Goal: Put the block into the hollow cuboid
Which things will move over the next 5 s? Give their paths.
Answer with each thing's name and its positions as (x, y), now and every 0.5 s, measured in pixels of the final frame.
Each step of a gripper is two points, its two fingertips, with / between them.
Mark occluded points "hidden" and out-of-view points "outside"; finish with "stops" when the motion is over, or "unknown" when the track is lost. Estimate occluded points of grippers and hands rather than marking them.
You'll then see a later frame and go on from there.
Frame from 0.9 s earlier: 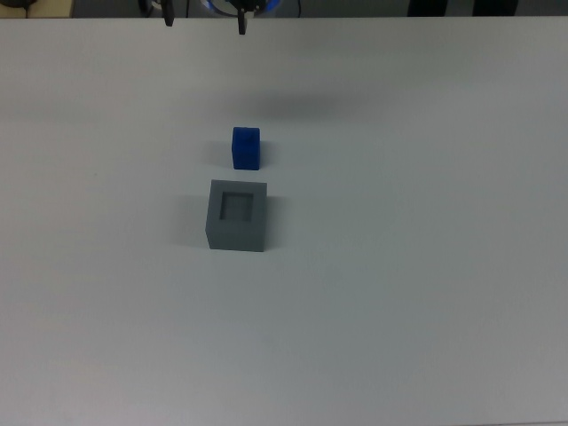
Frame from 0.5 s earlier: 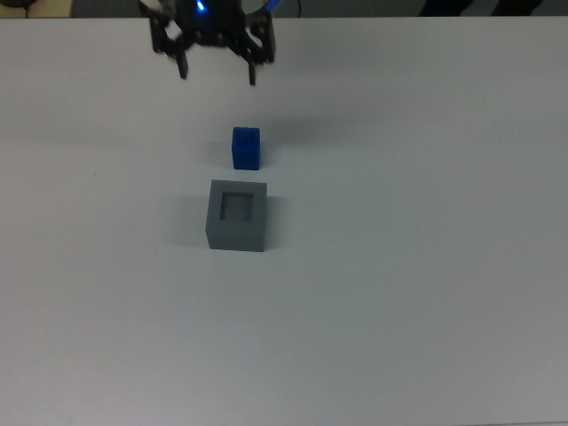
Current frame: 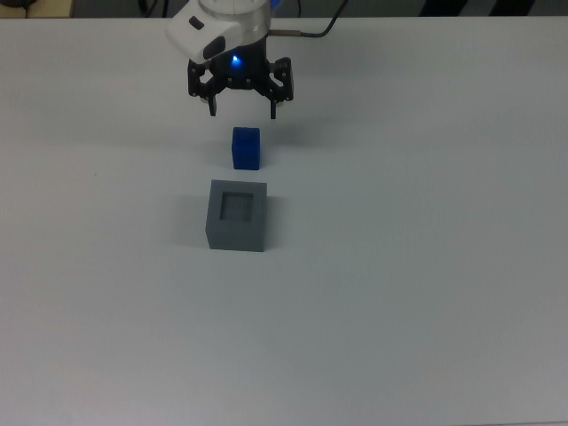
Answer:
blue block: (246, 148) (246, 148) (246, 148) (245, 148) (244, 149) (237, 153) (231, 180) (232, 196) (236, 195) (231, 196) (232, 197)
gripper: (217, 113)/(272, 115) (219, 106)/(269, 109) (222, 126)/(270, 128) (231, 139)/(262, 140) (232, 140)/(260, 141) (222, 139)/(254, 141) (211, 183)/(243, 187) (221, 183)/(252, 187) (222, 183)/(252, 187) (216, 184)/(247, 188) (216, 184)/(247, 188)

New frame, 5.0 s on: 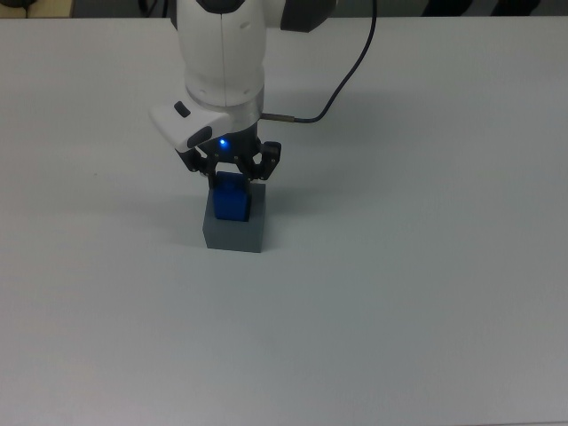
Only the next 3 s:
gripper: (216, 184)/(247, 188) (222, 187)/(253, 191) (206, 175)/(264, 181) (192, 92)/(256, 100) (188, 46)/(255, 54) stops

